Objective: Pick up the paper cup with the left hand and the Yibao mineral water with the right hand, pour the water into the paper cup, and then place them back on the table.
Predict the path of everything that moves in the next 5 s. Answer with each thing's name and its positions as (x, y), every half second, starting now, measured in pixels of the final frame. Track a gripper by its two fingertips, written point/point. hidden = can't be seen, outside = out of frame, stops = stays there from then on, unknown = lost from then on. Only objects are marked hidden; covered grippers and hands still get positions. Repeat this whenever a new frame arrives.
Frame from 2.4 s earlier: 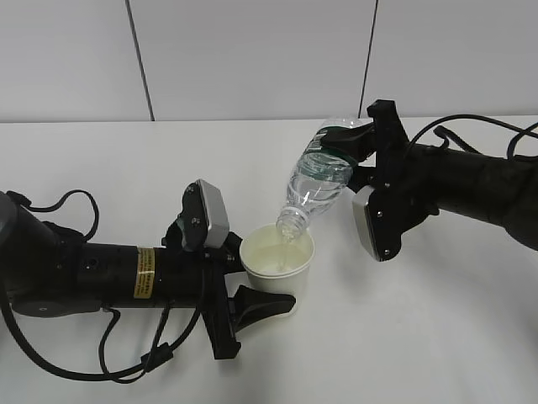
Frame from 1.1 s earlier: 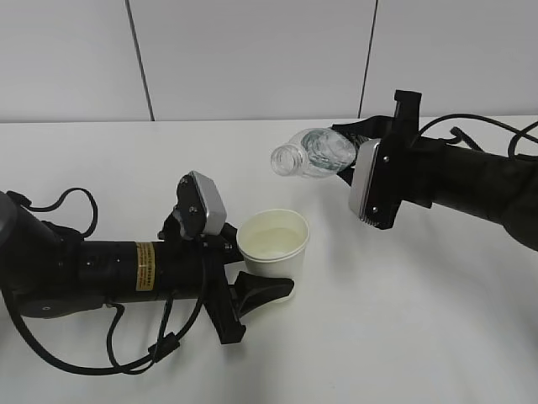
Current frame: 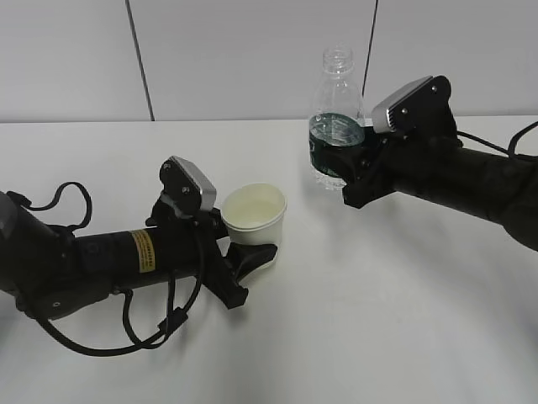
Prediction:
white paper cup: (254, 226) (235, 203) (233, 210) (234, 221) (234, 221) (237, 222) (230, 221) stops
clear water bottle with green label: (337, 125) (336, 135) (335, 152) (340, 150) (337, 163) (334, 167) (334, 175) (333, 178) (334, 180) stops
robot's left gripper: (254, 228)/(271, 250) (235, 208)/(255, 225) (233, 217)/(254, 233) (236, 227)/(256, 243) (234, 226)/(258, 245) (228, 225)/(255, 247) (213, 239)/(238, 263) (193, 240)/(219, 264) (192, 250)/(217, 277) (191, 250)/(215, 279) (171, 229)/(195, 261)
robot's right gripper: (327, 153)/(347, 138) (324, 162)/(344, 152) (322, 177)/(341, 167) (327, 173)/(347, 164) (326, 186)/(345, 175) (323, 189)/(342, 177) (324, 198)/(343, 186) (323, 201)/(342, 188) (320, 215)/(350, 195) (325, 228)/(358, 206) (342, 223)/(377, 199)

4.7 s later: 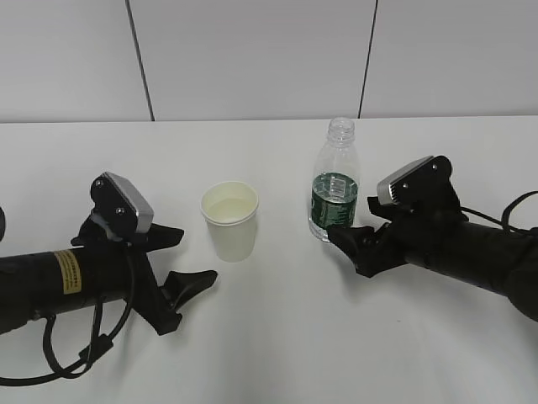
robot's left gripper: (188, 243)/(211, 274) (149, 220)/(175, 249) (91, 171)/(128, 190) (105, 106)/(145, 118) (177, 178)/(194, 204) (190, 237)/(199, 254) (30, 86)/(66, 111) outside outside/(21, 215) outside outside
robot's right gripper: (332, 230)/(366, 207) (350, 213)/(386, 189) (364, 183)/(403, 160) (371, 166)/(410, 143) (370, 165)/(410, 142) (367, 151)/(407, 128) (367, 150)/(407, 127) (365, 138)/(405, 116) stops

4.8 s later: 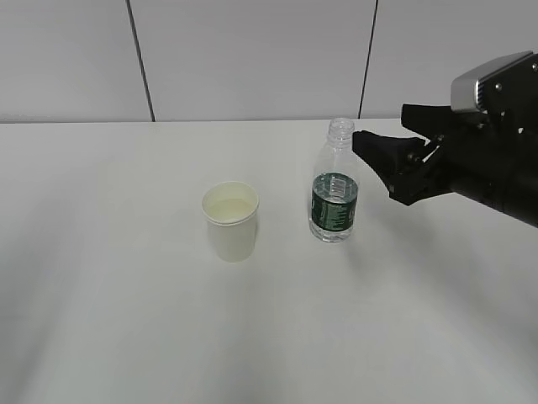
robot's right gripper: (361, 140)/(401, 118) (369, 130)/(410, 108) (372, 126)/(414, 103) (373, 130)/(414, 107) (375, 139)/(416, 116) (400, 153)/(444, 130) (476, 161)/(529, 134) outside outside outside outside

